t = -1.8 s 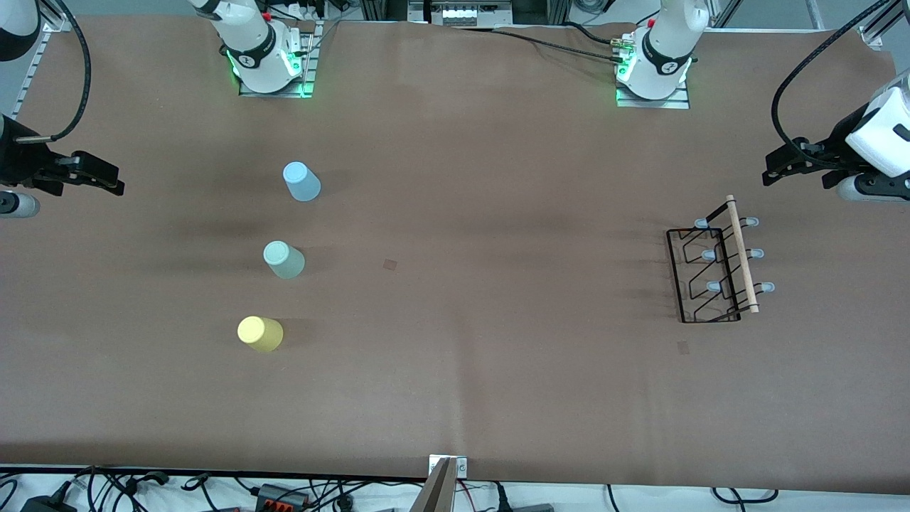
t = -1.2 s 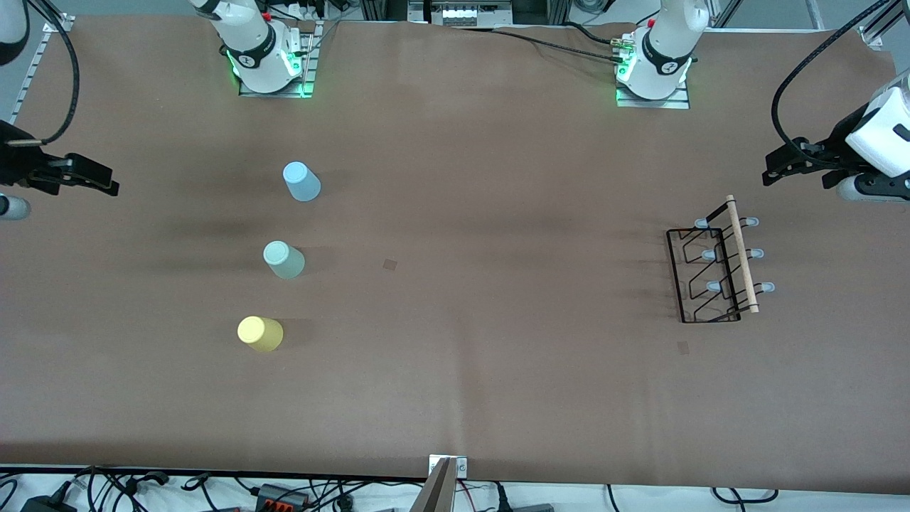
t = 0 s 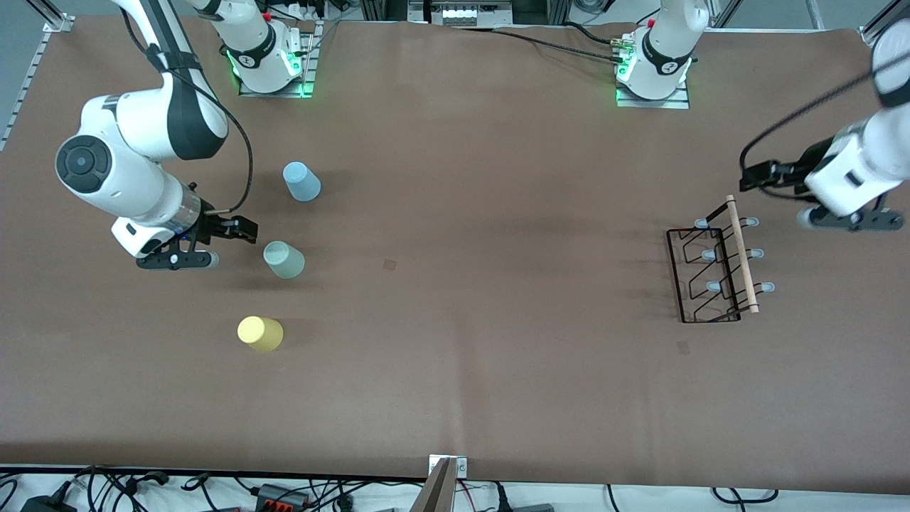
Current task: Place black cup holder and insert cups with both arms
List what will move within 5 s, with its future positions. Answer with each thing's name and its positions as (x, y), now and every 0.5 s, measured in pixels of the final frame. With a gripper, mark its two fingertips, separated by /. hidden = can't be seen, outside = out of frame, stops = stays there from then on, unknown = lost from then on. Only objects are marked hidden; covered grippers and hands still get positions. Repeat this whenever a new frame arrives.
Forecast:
black wire cup holder with wooden handle: (715, 266) (715, 266) (715, 266) (715, 266) (715, 266) (716, 260) (678, 245) (602, 234) (529, 231) (497, 232) (488, 235)
pale green cup: (283, 259) (283, 259) (283, 259) (283, 259) (283, 259) (283, 259) (282, 260) (282, 260) (272, 257) (251, 242) (230, 220)
robot's left gripper: (743, 186)/(793, 189) (730, 244)/(777, 245) (725, 263)/(768, 264) (727, 268)/(754, 269) (735, 269)/(743, 269) (738, 267)/(746, 267) (711, 251)/(719, 251) (612, 236)/(620, 236) (529, 233)/(536, 233) (492, 230)/(499, 230) (484, 231)/(492, 231)
robot's right gripper: (209, 241)/(251, 240) (241, 264)/(280, 263) (250, 256)/(287, 257) (254, 261)/(290, 262) (257, 260)/(293, 261) (258, 257)/(294, 258) (262, 258)/(292, 258) (265, 258)/(291, 259) (260, 259)/(287, 259) (231, 240)/(260, 239) (206, 215)/(239, 213)

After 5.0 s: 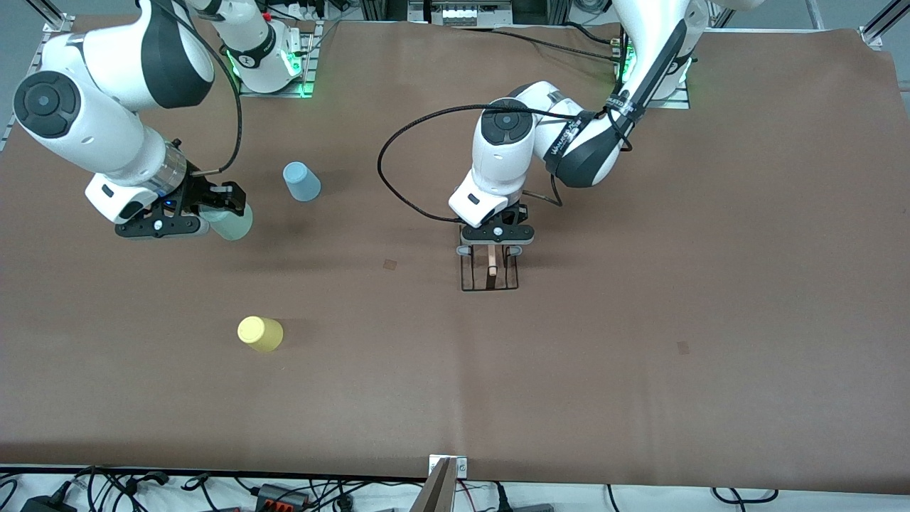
pale green cup: (229, 219) (289, 204) (349, 189) (436, 175) (455, 188) (458, 191) (460, 194) (461, 199) stops
robot's left gripper: (484, 232)/(492, 232) (487, 235)/(522, 236) (574, 237)/(624, 242) (674, 256)/(726, 262) (738, 252)/(795, 252) (746, 250)/(804, 249) (742, 248)/(799, 248) stops
robot's right gripper: (206, 214)/(239, 212) (224, 209)/(257, 206) (333, 180)/(364, 182) (419, 164)/(449, 169) (440, 178)/(469, 182) (443, 179)/(473, 182) (442, 182)/(478, 186) (395, 212)/(437, 220) (251, 277)/(294, 280) (223, 315)/(265, 310) (220, 330)/(261, 325)

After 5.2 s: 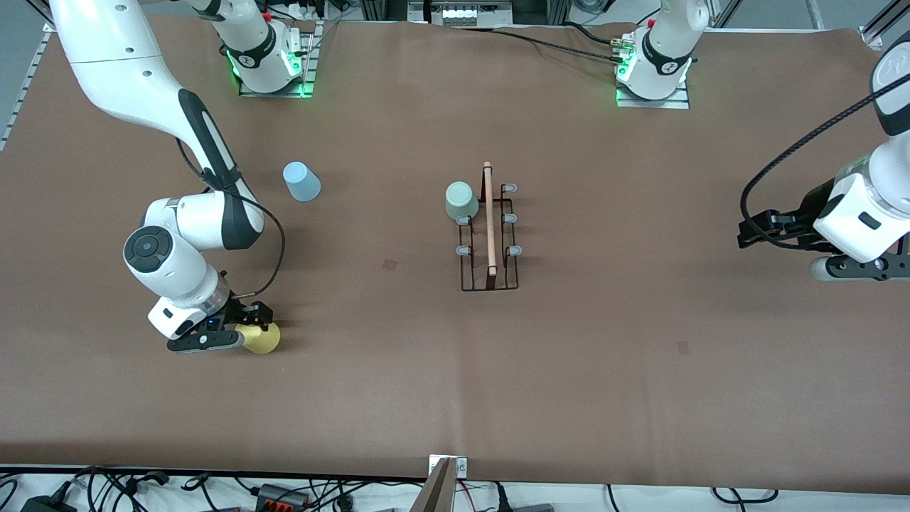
yellow cup: (257, 336) (257, 336) (257, 337) (323, 306) (389, 275) (455, 244) (462, 246) (465, 250) stops
robot's left gripper: (741, 242)/(796, 242) (735, 232)/(789, 232) (735, 211)/(789, 209) (741, 197)/(797, 197) (743, 197)/(799, 199) (743, 196)/(800, 204) (747, 201)/(804, 209) (756, 205)/(812, 212) (753, 197)/(809, 202) (745, 191)/(799, 196) (741, 194)/(796, 199)
robot's right gripper: (223, 333)/(263, 328) (226, 337)/(267, 332) (239, 338)/(267, 335) (271, 305)/(302, 300) (379, 235)/(412, 237) (438, 238)/(469, 239) (446, 240)/(477, 241) (444, 243)/(484, 243) (407, 254)/(452, 259) (190, 236)/(241, 248) (66, 196)/(122, 207)

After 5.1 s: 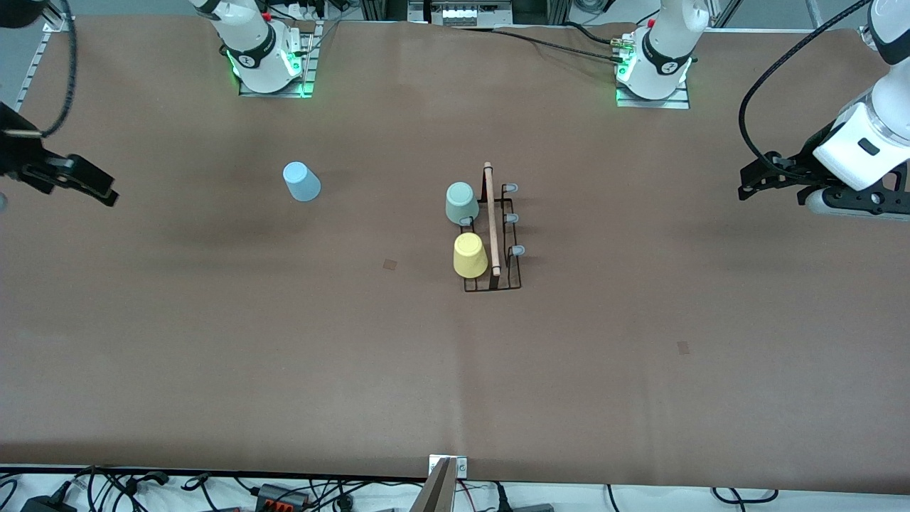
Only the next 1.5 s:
robot's right gripper: (54, 189)/(111, 201) (19, 168)/(78, 179) (17, 165)/(77, 174) (6, 150)/(67, 158)

